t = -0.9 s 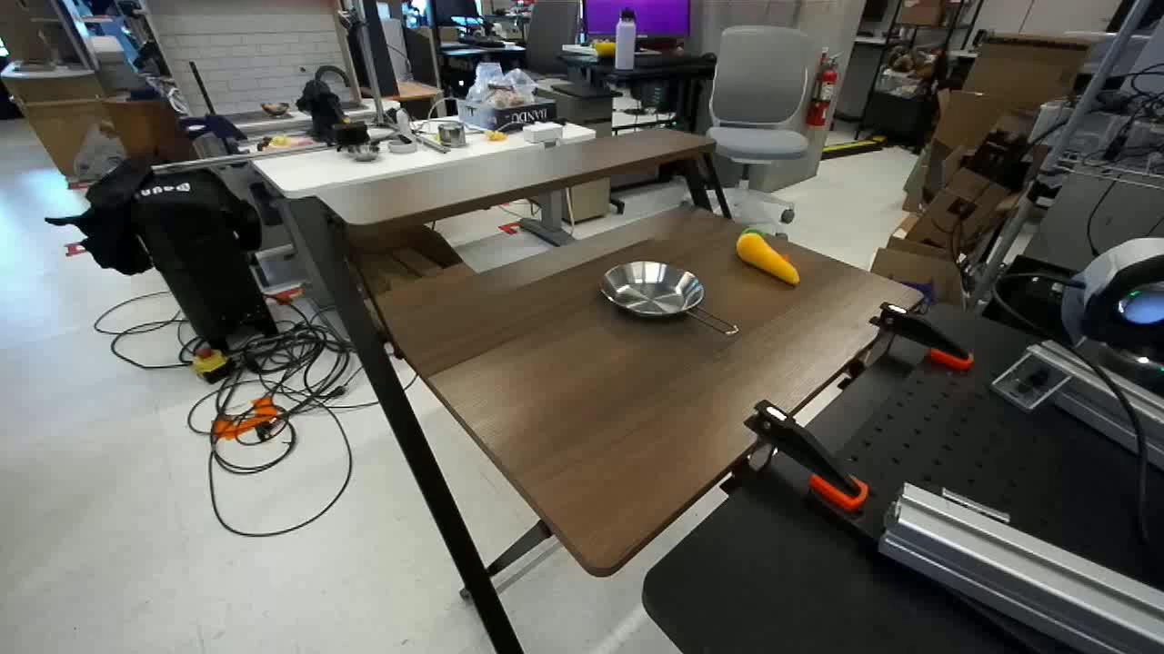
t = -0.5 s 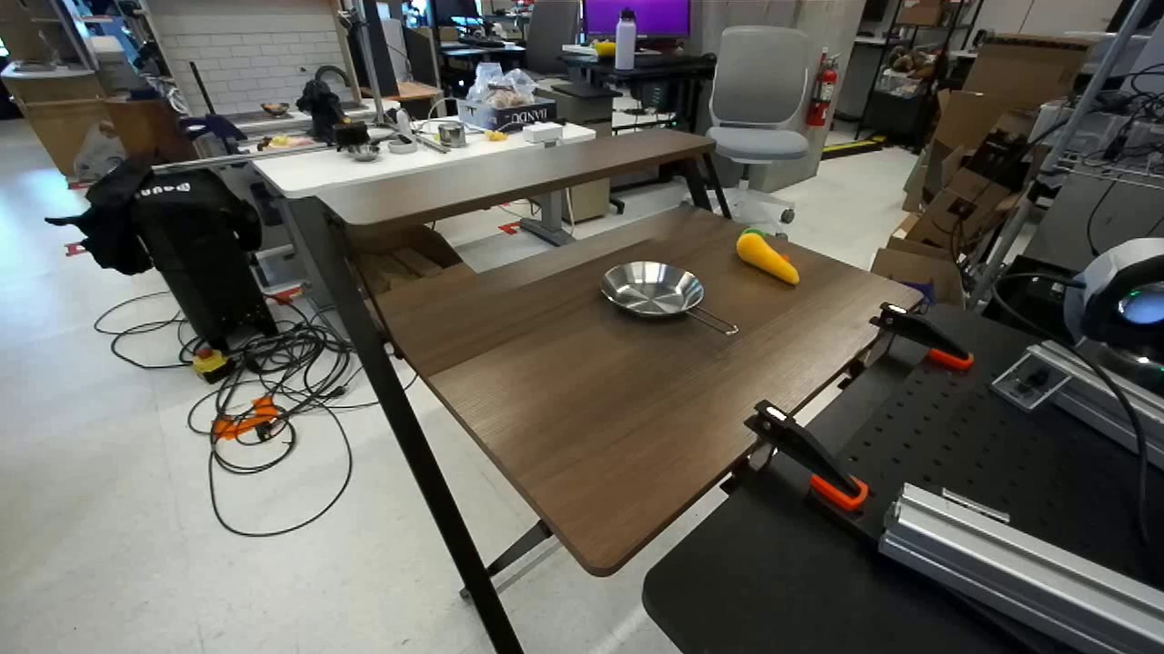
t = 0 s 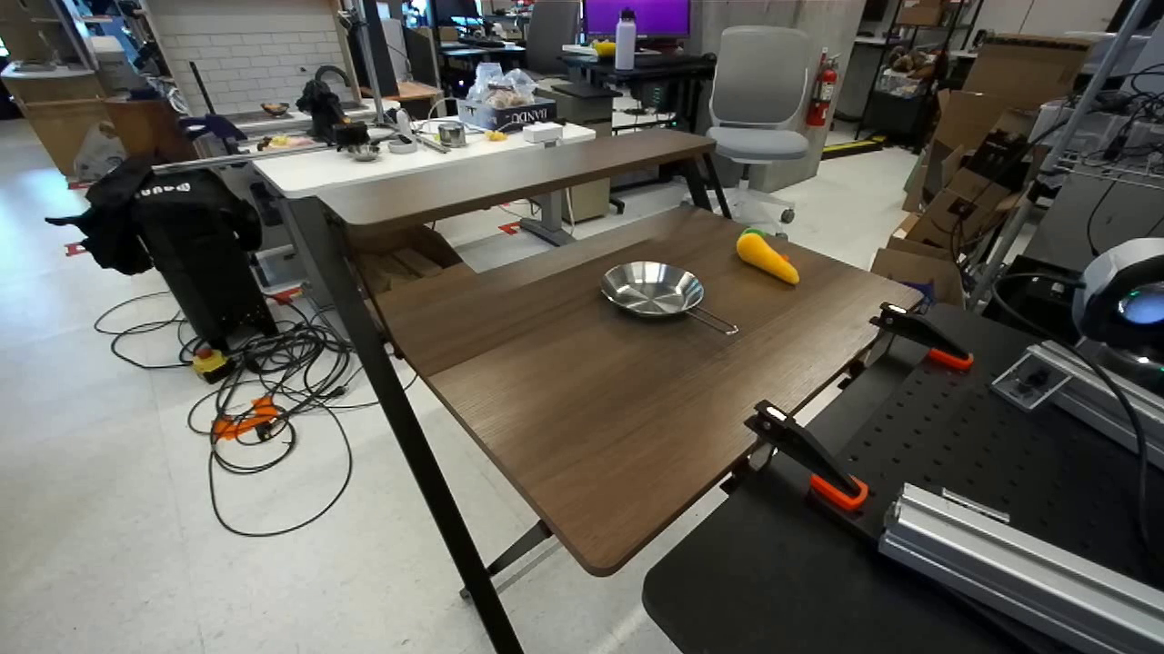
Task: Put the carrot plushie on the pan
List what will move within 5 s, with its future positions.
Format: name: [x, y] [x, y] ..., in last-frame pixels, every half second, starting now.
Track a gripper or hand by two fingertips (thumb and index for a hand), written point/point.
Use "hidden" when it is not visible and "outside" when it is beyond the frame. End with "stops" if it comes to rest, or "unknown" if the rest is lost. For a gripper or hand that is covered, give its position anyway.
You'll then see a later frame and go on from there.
human hand: outside outside outside outside outside [1106, 53]/[1092, 83] [1065, 72]/[1052, 97] [1055, 85]/[1037, 110] [1045, 105]/[1028, 131] [1039, 120]/[1024, 146] [1037, 131]/[1024, 156]
gripper: outside outside outside [1020, 47]/[974, 56] [981, 116]/[935, 132] [915, 156]/[875, 176] [886, 165]/[847, 186] [835, 167]/[801, 190] [796, 199]/[763, 222] [769, 228]/[735, 249] [778, 240]/[745, 261]

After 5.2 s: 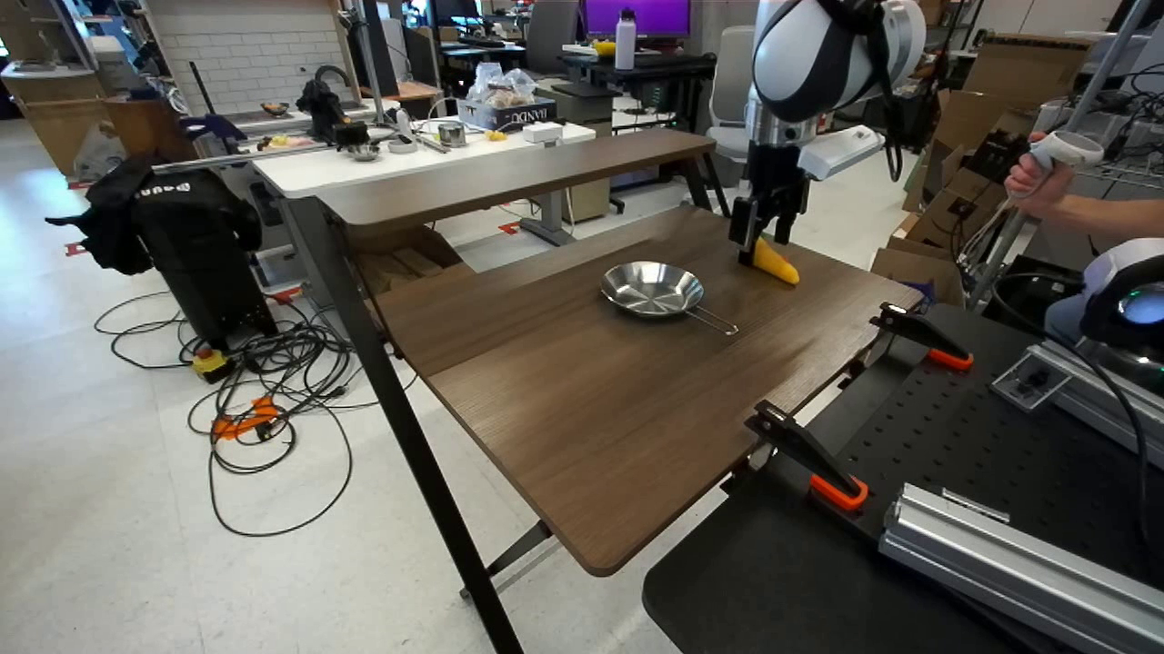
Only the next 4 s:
orange carrot plushie: [766, 256] [767, 259] [764, 255] [752, 242] [723, 223] [683, 232] [660, 256] [651, 291] [651, 291]
human hand: [1037, 136]/[1024, 160] [1037, 139]/[1024, 160] [1058, 115]/[1045, 135] [1084, 84]/[1069, 105] [1092, 68]/[1077, 91] [1092, 72]/[1078, 96] [1100, 72]/[1084, 98] [1123, 55]/[1103, 88] [1150, 42]/[1135, 68]
gripper: [781, 243]/[748, 264] [781, 254]/[755, 271] [773, 265]/[765, 270] [761, 250]/[758, 253] [730, 231]/[727, 233] [686, 243]/[683, 245] [666, 256]/[662, 259] [672, 258]/[657, 276] [682, 230]/[655, 260]

